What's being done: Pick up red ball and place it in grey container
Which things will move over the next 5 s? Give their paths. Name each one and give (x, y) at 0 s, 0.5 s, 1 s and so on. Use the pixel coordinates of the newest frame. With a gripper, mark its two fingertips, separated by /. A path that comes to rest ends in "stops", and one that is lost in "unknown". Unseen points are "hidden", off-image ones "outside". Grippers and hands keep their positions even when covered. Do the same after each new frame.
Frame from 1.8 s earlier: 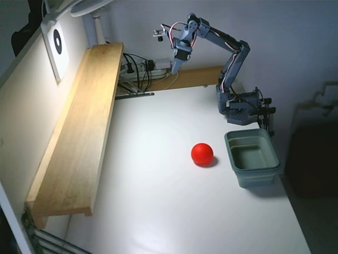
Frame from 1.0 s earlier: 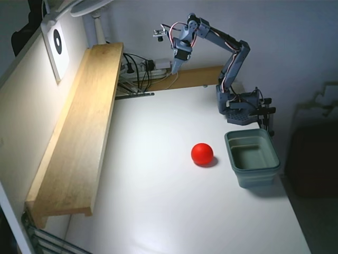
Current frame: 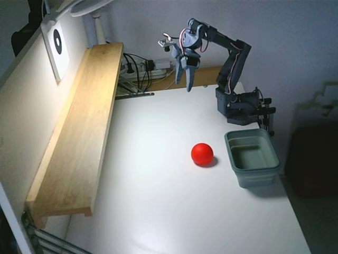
gripper: (177, 84)/(186, 93) (188, 91)/(205, 99) (202, 96)/(225, 102) (199, 103)/(222, 109) (192, 113)/(215, 119) (191, 123)/(214, 129) (194, 140)/(216, 147) (194, 145)/(216, 152) (193, 150)/(215, 158) stops

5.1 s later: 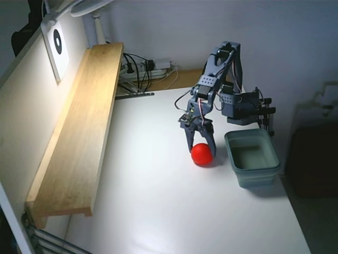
red ball: (202, 154) (202, 155) (200, 155) (199, 151) (198, 141) (197, 131) (206, 126) (221, 124) (236, 124) (241, 138) (248, 149)
gripper: (192, 153)/(213, 161) (192, 158)/(214, 166) (192, 159)/(207, 164) (192, 159)/(207, 164) (193, 153)/(208, 158) (191, 140)/(206, 145) (188, 126)/(204, 131) (201, 129)/(219, 133) (233, 132)/(253, 132) (233, 131)/(260, 131) (233, 131)/(262, 130)

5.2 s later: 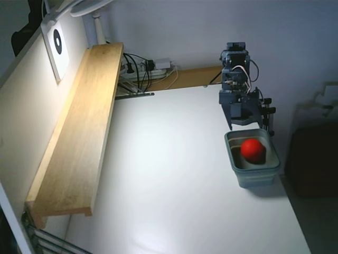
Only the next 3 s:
gripper: (233, 131)/(262, 130) (230, 131)/(258, 131) (207, 124)/(228, 127) (183, 109)/(194, 113) (170, 92)/(174, 95) (169, 79)/(170, 80) (171, 73)/(171, 73)

